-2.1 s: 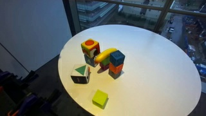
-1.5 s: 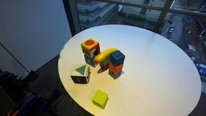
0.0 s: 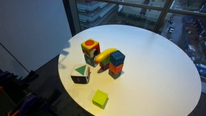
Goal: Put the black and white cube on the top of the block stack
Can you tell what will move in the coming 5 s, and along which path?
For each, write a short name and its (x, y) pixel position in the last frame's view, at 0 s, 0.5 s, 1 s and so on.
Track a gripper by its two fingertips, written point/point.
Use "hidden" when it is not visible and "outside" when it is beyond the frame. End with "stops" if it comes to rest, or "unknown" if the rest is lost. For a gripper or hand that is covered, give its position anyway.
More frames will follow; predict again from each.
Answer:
gripper: outside outside (64, 6)/(56, 3) (73, 16)/(65, 12) (75, 26)/(65, 21) (76, 37)/(66, 31) (76, 37)/(66, 31) (75, 39)/(66, 33) (76, 47)/(64, 40) (78, 54)/(65, 48) (80, 60)/(67, 54)

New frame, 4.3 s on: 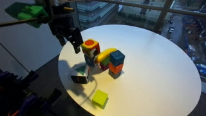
black and white cube: (80, 74) (80, 74) (80, 74) (80, 74) (80, 74) (80, 74) (80, 74) (80, 74) (81, 74) (78, 68) (75, 62)
gripper: (77, 53)/(64, 46) (80, 58)/(67, 51) (81, 63)/(67, 58) (86, 64)/(71, 61) (88, 70)/(72, 67) (87, 70)/(72, 68) (88, 71)/(72, 69) (87, 74)/(72, 72) (84, 75)/(75, 74) (79, 75)/(75, 74) (74, 67)/(71, 66)

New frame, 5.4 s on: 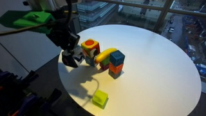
black and white cube: (73, 56) (75, 45) (78, 39) (80, 35) (84, 33) (87, 33) (88, 35) (88, 36) stops
gripper: (72, 56)/(69, 55) (73, 44)/(70, 43) (75, 36)/(73, 35) (78, 35)/(75, 34) (83, 31)/(80, 30) (86, 32)/(84, 31) (86, 34)/(84, 33) (86, 35)/(84, 34) (86, 35)/(84, 35) (89, 36)/(82, 34) (92, 36)/(80, 31)

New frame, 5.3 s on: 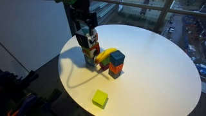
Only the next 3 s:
gripper: (91, 36)/(79, 31) (90, 33)/(78, 28) (89, 24)/(77, 19) (81, 14)/(68, 10) (62, 10)/(50, 5) (40, 8)/(27, 3) (28, 3)/outside

